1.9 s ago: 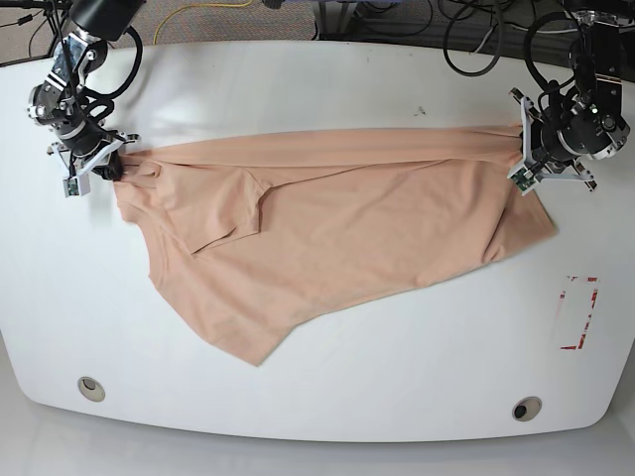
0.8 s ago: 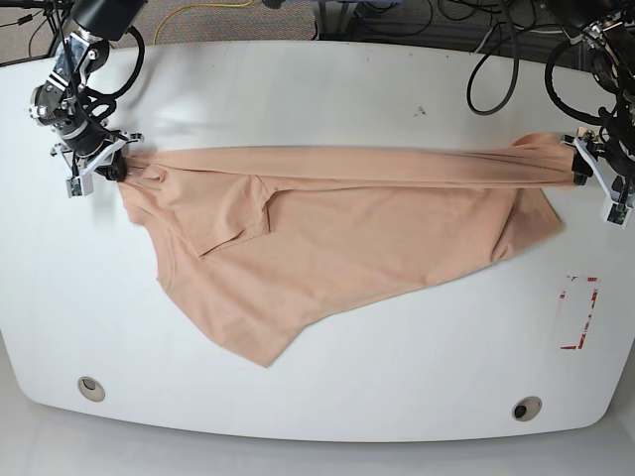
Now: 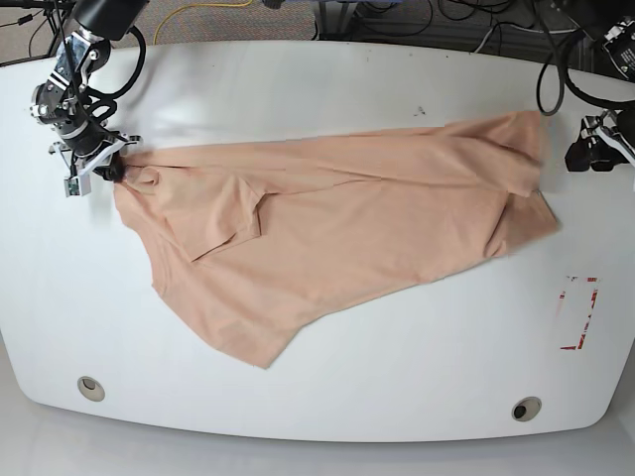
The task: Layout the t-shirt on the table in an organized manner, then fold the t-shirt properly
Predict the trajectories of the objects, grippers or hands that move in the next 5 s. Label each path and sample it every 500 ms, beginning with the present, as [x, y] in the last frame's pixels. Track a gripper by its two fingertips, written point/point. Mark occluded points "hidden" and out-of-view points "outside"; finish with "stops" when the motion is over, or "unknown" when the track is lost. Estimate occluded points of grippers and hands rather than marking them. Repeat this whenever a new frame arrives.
peach t-shirt: [321, 223] [320, 220] [320, 220] [320, 220] [320, 220] [319, 221] [323, 226] [327, 241] [326, 240] [324, 239] [321, 237]
robot's left gripper: [598, 175]/[576, 175] [605, 189]/[589, 189] [607, 230]/[593, 239] [579, 232]/[563, 242] [555, 230]/[539, 239] [525, 253]/[524, 253] [556, 296]/[554, 296] [570, 316]/[566, 316] [589, 319]/[562, 319] [580, 284]/[554, 276] [525, 222]/[498, 207]
robot's right gripper: [114, 179]/[113, 179] [114, 179]/[113, 179] [118, 179]/[117, 179] [120, 180]/[119, 179] [120, 180]/[119, 180] [120, 180]/[119, 180] [120, 180]/[119, 180] [120, 180]/[119, 180] [121, 180]/[120, 180] [118, 176]/[117, 176] [123, 159]/[122, 159]

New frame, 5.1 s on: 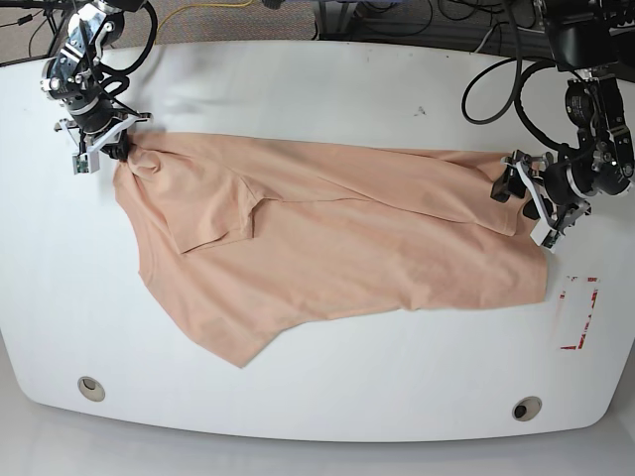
peach t-shirt: [320, 236] [320, 236] [320, 236] [325, 232] [324, 228] [319, 222] [317, 220] [317, 220] [317, 220] [322, 212] [329, 199]
robot's left gripper: [521, 216]/[494, 202] [527, 194]/[499, 182] [529, 175]/[511, 168] [533, 162]/[529, 160] [552, 136]/[548, 134] [563, 125]/[556, 123] [580, 178]/[552, 170] [554, 183]/[528, 175] [529, 173]/[517, 168] [532, 154]/[528, 153] [549, 127]/[545, 125]
robot's right gripper: [123, 158]/[122, 158] [128, 159]/[127, 159] [128, 159]/[127, 159] [128, 159]/[127, 159] [128, 151]/[127, 151] [127, 131]/[126, 131] [128, 133]/[127, 133] [129, 136]/[128, 136] [129, 136]/[128, 136] [128, 135]/[127, 135] [128, 120]/[127, 120]

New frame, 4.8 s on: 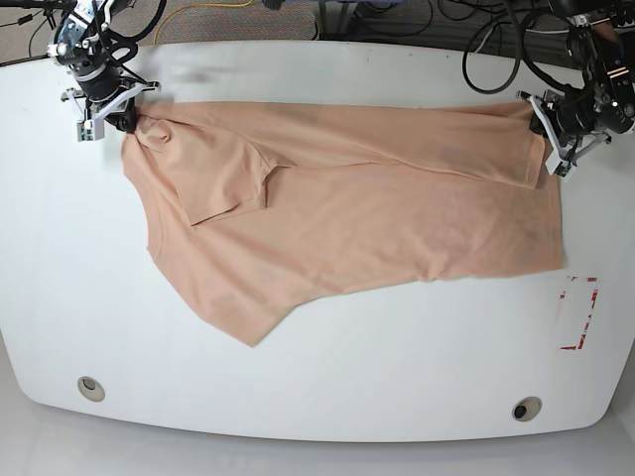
peach t-shirt: [329, 202] [327, 193] [323, 181] [320, 172] [317, 169] [315, 165] [314, 164] [314, 164] [310, 162] stops
robot's left gripper: [537, 133]/[533, 131] [549, 123]/[545, 121] [555, 96]/[551, 95] [555, 108]/[550, 106] [559, 103]/[549, 97] [566, 119]/[545, 108] [584, 133]/[563, 123] [589, 140]/[568, 130] stops
robot's right gripper: [128, 126]/[127, 126] [130, 109]/[129, 109] [127, 86]/[126, 86] [130, 71]/[129, 71] [124, 67]/[121, 67] [134, 86]/[96, 87] [122, 99]/[83, 101] [126, 107]/[90, 104] [112, 105]/[77, 103] [112, 129]/[75, 131] [165, 153]/[126, 159]

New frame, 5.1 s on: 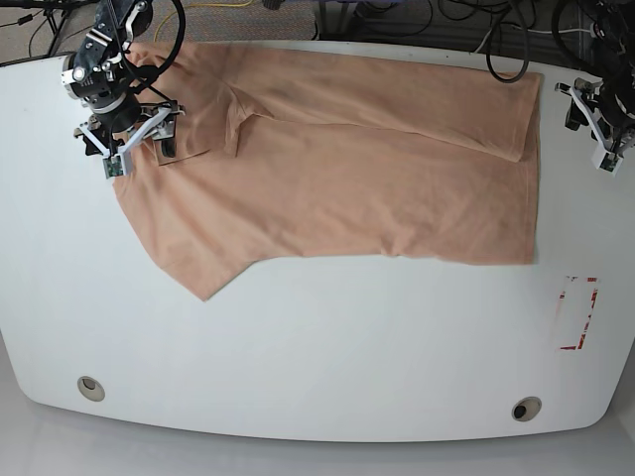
robot's left gripper: [590, 140]/[569, 131] [590, 140]/[569, 131] [589, 140]/[568, 130] [589, 140]/[568, 130] [589, 140]/[568, 130] [584, 139]/[563, 129] [588, 159]/[567, 150] [604, 232]/[582, 227] [591, 271]/[569, 268] [583, 270]/[563, 268] [552, 260]/[533, 258]
robot's right gripper: [169, 156]/[130, 161] [163, 160]/[142, 162] [155, 163]/[150, 164] [165, 166]/[165, 166] [163, 179]/[162, 179] [161, 191]/[160, 191] [177, 193]/[137, 200] [167, 240]/[127, 244] [158, 274]/[125, 270] [180, 272]/[148, 270] [177, 266]/[174, 266]

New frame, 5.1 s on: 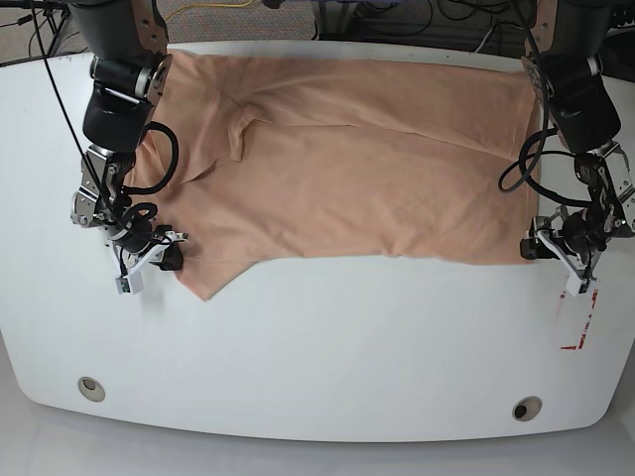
peach t-shirt: [314, 165] [314, 165] [314, 165] [315, 169] [316, 180] [317, 187] [319, 161] [323, 147] stops
robot's left gripper: [550, 260]/[528, 259] [548, 260]/[522, 263] [521, 261]/[512, 261] [514, 263]/[512, 263] [529, 302]/[527, 301] [535, 270]/[533, 269] [545, 213]/[542, 213] [545, 175]/[541, 173] [568, 191]/[539, 176] [572, 224]/[541, 208] [572, 224]/[541, 207]
robot's right gripper: [178, 266]/[175, 266] [178, 266]/[175, 266] [178, 266]/[175, 266] [170, 271]/[168, 271] [150, 295]/[148, 296] [140, 260]/[138, 260] [138, 209]/[136, 210] [158, 158]/[155, 159] [155, 151]/[119, 159] [185, 200]/[150, 207] [210, 219]/[179, 222]

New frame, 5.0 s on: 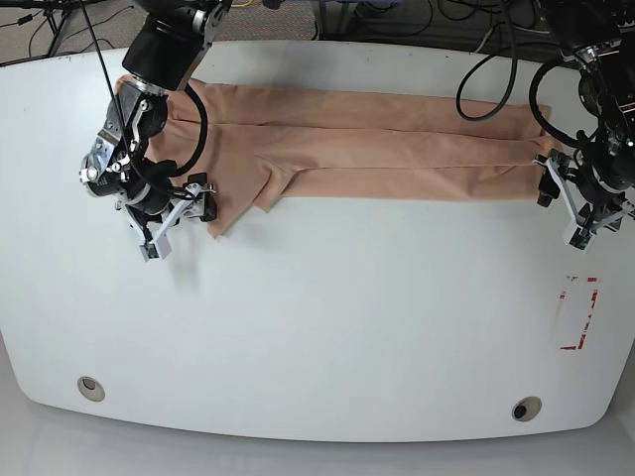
robot's left gripper: [572, 224]/[541, 207] [572, 224]/[540, 207] [572, 223]/[540, 207] [570, 215]/[540, 200] [569, 214]/[538, 199] [569, 214]/[538, 199] [561, 214]/[530, 197] [561, 215]/[531, 198] [561, 215]/[531, 198] [562, 214]/[531, 198] [560, 209]/[530, 193]
robot's right gripper: [210, 219]/[179, 222] [246, 221]/[215, 227] [231, 220]/[230, 220] [256, 196]/[254, 196] [272, 147]/[266, 152] [259, 125]/[237, 146] [244, 146]/[223, 157] [254, 102]/[236, 114] [258, 142]/[239, 156] [282, 144]/[264, 154] [323, 170]/[305, 179]

